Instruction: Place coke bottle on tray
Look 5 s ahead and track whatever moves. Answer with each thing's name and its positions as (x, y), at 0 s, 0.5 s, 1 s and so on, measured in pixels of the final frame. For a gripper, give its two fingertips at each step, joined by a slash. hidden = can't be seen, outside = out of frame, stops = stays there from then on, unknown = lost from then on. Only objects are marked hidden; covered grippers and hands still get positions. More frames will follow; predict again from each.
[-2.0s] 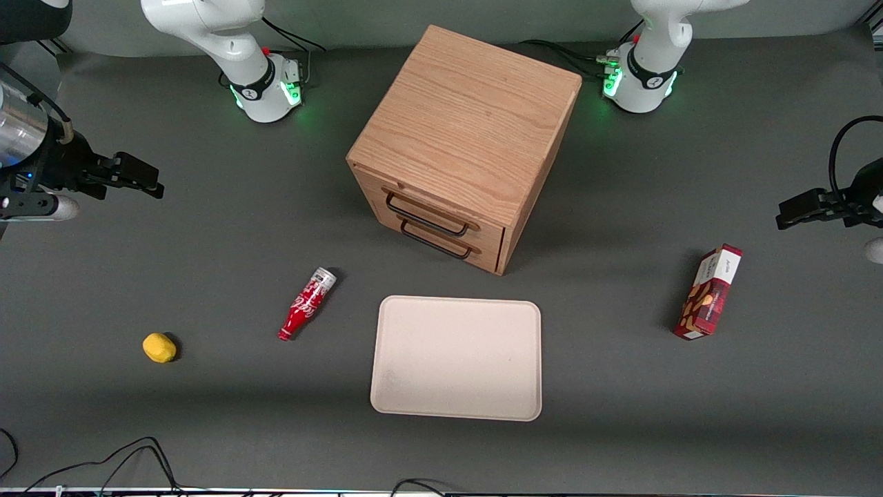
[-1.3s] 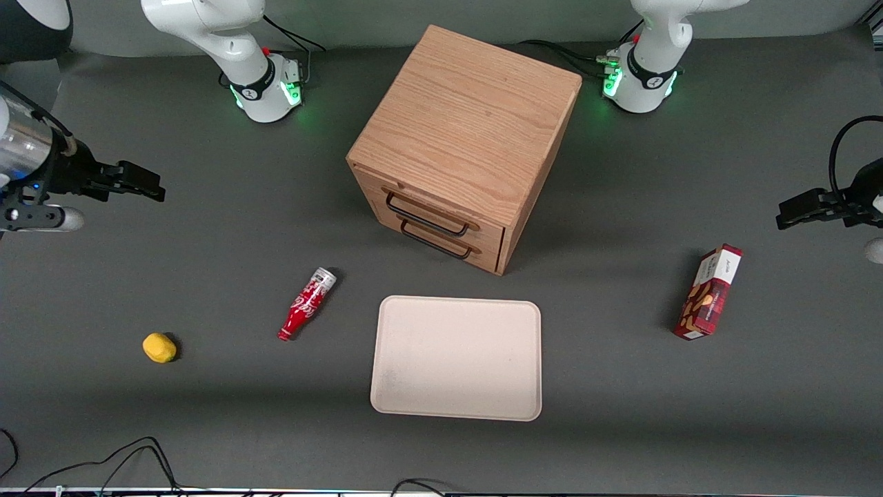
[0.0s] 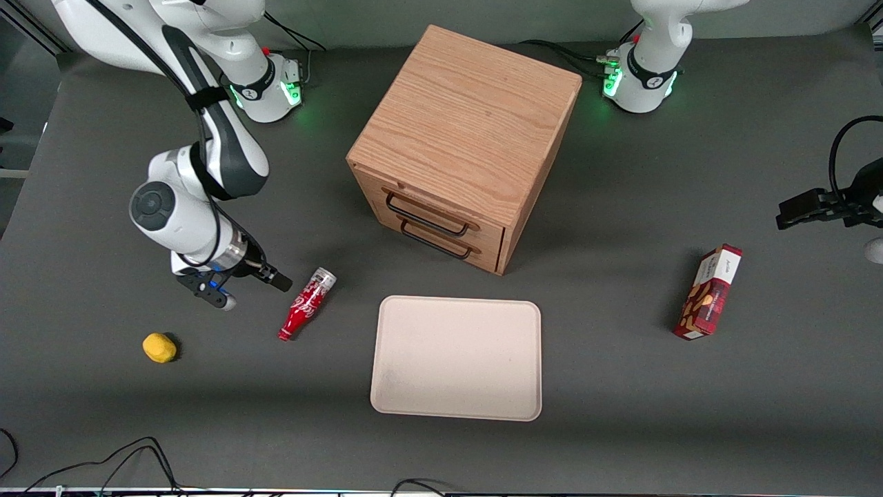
red coke bottle: (308, 302) (308, 302) (308, 302) (308, 302) (308, 302) (305, 302) (289, 296) (251, 280) (213, 265) (223, 285) (319, 340)
gripper: (259, 269)/(288, 287) (281, 282)/(306, 302) (298, 286)/(322, 304) (297, 286)/(323, 304) (296, 290)/(320, 306) (302, 295)/(317, 305) (302, 295)/(317, 305) (270, 287)/(287, 299) (208, 256)/(231, 270) (217, 272)/(241, 285) (317, 338)/(341, 342)

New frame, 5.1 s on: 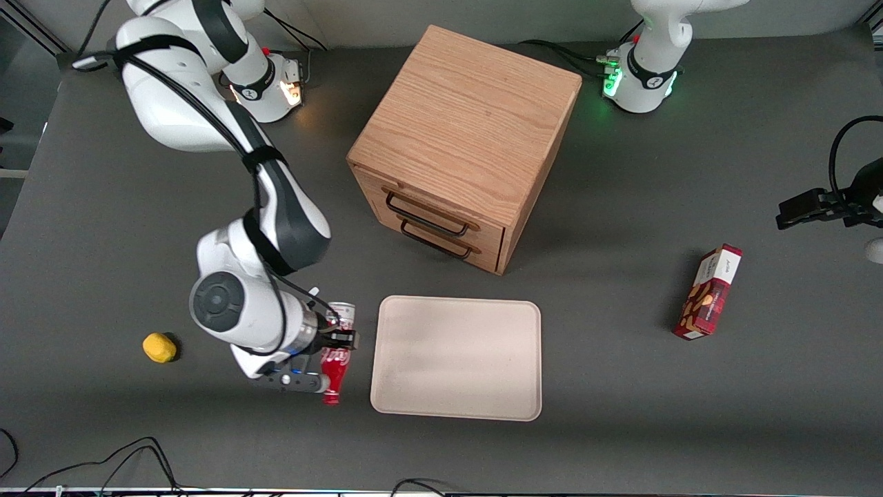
red coke bottle: (337, 351) (384, 358) (387, 358) (391, 359) stops
gripper: (329, 344)/(353, 345) (373, 352)/(395, 349) (380, 352)/(401, 352) (378, 354)/(399, 354) (372, 352)/(409, 353) (374, 351)/(411, 351) (375, 351)/(412, 351) (349, 342)/(389, 344) (263, 287)/(308, 290) (158, 220)/(206, 221) (103, 198)/(155, 196)

